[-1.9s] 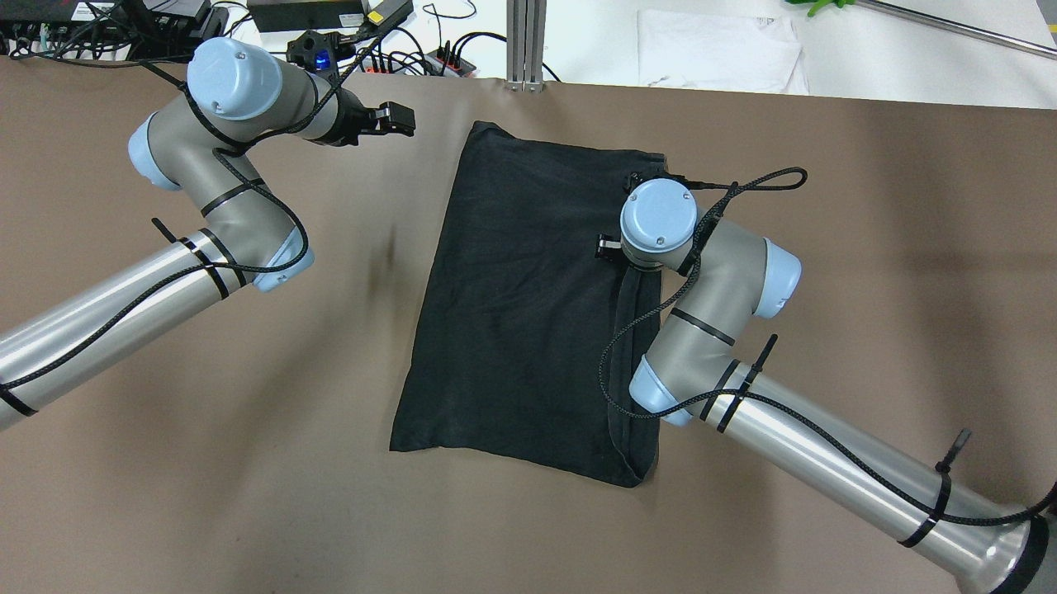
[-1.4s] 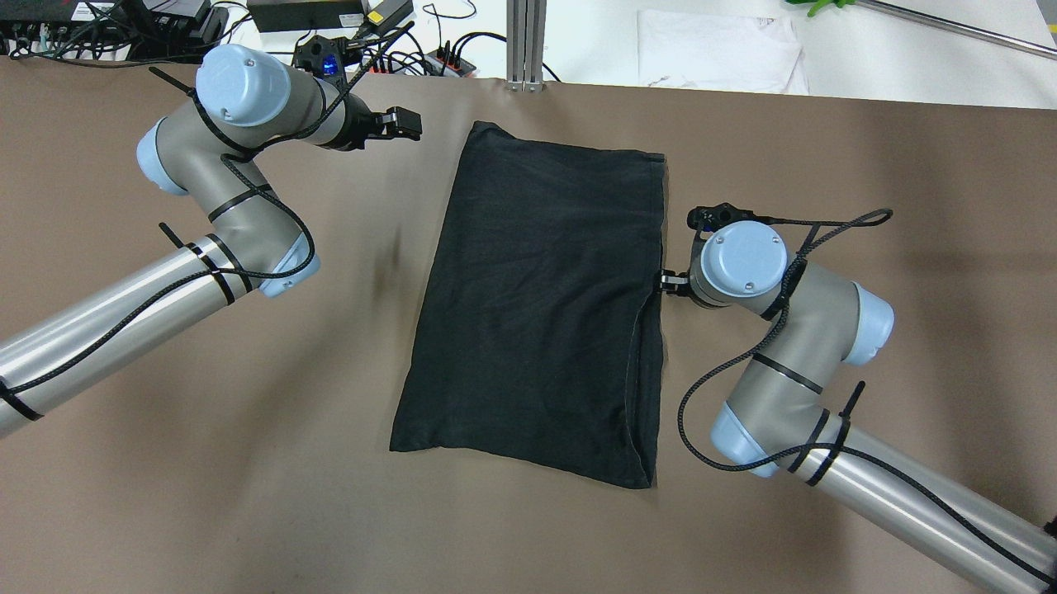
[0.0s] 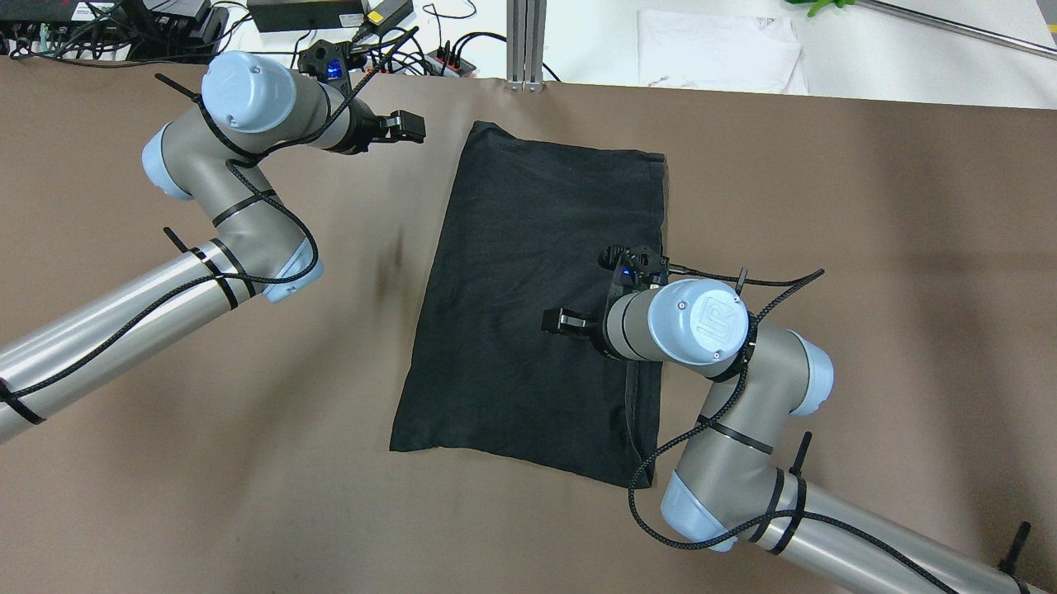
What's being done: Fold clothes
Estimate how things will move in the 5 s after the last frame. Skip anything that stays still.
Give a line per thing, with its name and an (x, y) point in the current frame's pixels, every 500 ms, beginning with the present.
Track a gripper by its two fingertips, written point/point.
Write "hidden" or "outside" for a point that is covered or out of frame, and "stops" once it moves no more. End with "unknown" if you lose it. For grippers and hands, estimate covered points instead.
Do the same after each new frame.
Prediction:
robot's left gripper: (371, 145)/(421, 137) (371, 144)/(422, 136) (372, 145)/(422, 137) (372, 145)/(422, 137) (374, 148)/(425, 140) (376, 153)/(427, 145) (374, 152)/(425, 145) (373, 152)/(424, 145) (374, 151)/(425, 144) (385, 167)/(434, 150) (369, 282)/(415, 257)
robot's right gripper: (555, 326)/(609, 338) (572, 338)/(623, 349) (615, 361)/(666, 373) (611, 361)/(662, 380) (603, 387)/(648, 419) (605, 420)/(651, 451) (590, 417)/(635, 446) (562, 410)/(601, 436) (571, 417)/(576, 420) (559, 416)/(564, 419) (554, 417)/(559, 420)

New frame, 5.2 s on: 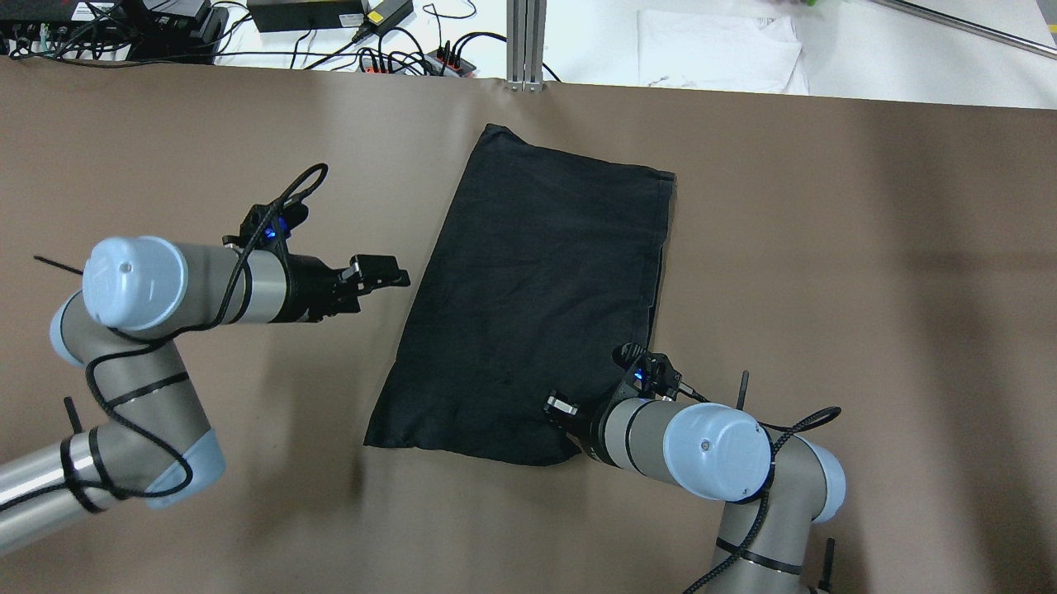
black shorts: (532, 300) (532, 300) (532, 300) (532, 300) (533, 300) (537, 315) (540, 330) (543, 342) (541, 330) (539, 318) (540, 309)
robot's left gripper: (361, 333)/(407, 310) (371, 402)/(418, 382) (366, 417)/(413, 399) (371, 426)/(409, 413) (403, 424)/(407, 423) (408, 433)/(410, 433) (392, 463)/(393, 462) (424, 393)/(425, 393) (426, 291)/(427, 290) (447, 252)/(448, 251) (449, 250)/(450, 249)
robot's right gripper: (553, 417)/(558, 420) (552, 415)/(557, 418) (552, 414)/(557, 417) (554, 413)/(559, 416) (553, 413)/(558, 416) (534, 454)/(540, 457) (571, 508)/(577, 511) (592, 409)/(597, 412) (592, 326)/(596, 329) (602, 302)/(606, 305) (589, 287)/(596, 291)

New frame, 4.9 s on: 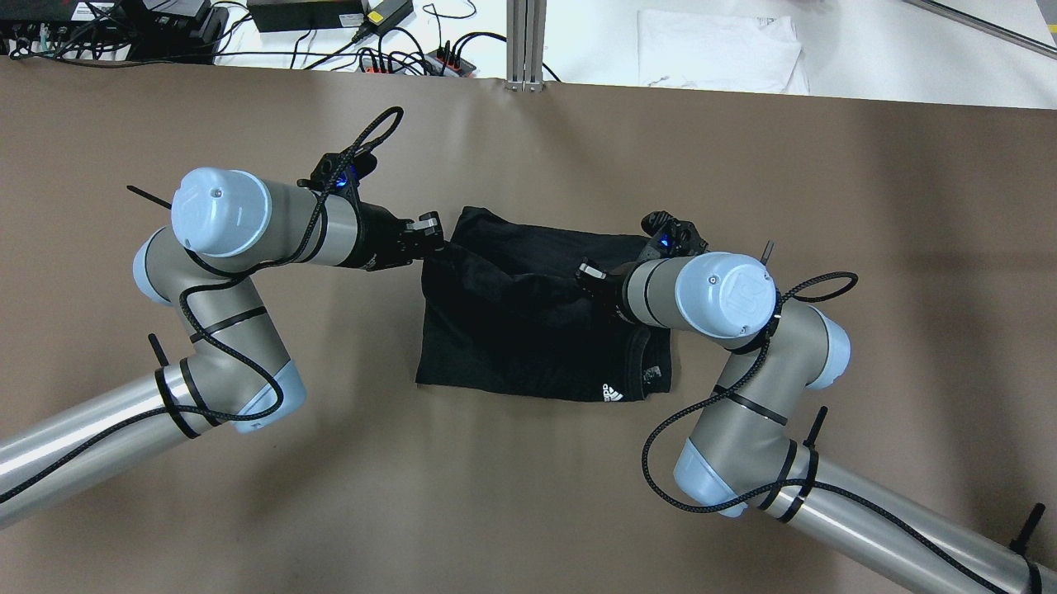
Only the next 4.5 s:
robot's left gripper: (449, 250)/(450, 249) (441, 234)/(463, 221) (383, 185)/(430, 156) (366, 175)/(413, 147) (361, 176)/(409, 148) (366, 178)/(413, 151) (372, 178)/(419, 150) (347, 157)/(396, 133) (201, 109)/(257, 102) outside/(52, 82)
robot's right gripper: (589, 291)/(594, 294) (586, 273)/(613, 292) (561, 280)/(609, 313) (515, 303)/(569, 329) (527, 302)/(579, 322) (574, 229)/(625, 244) (616, 188)/(668, 199) (626, 161)/(682, 169) (731, 129)/(794, 119) (935, 142)/(999, 115)

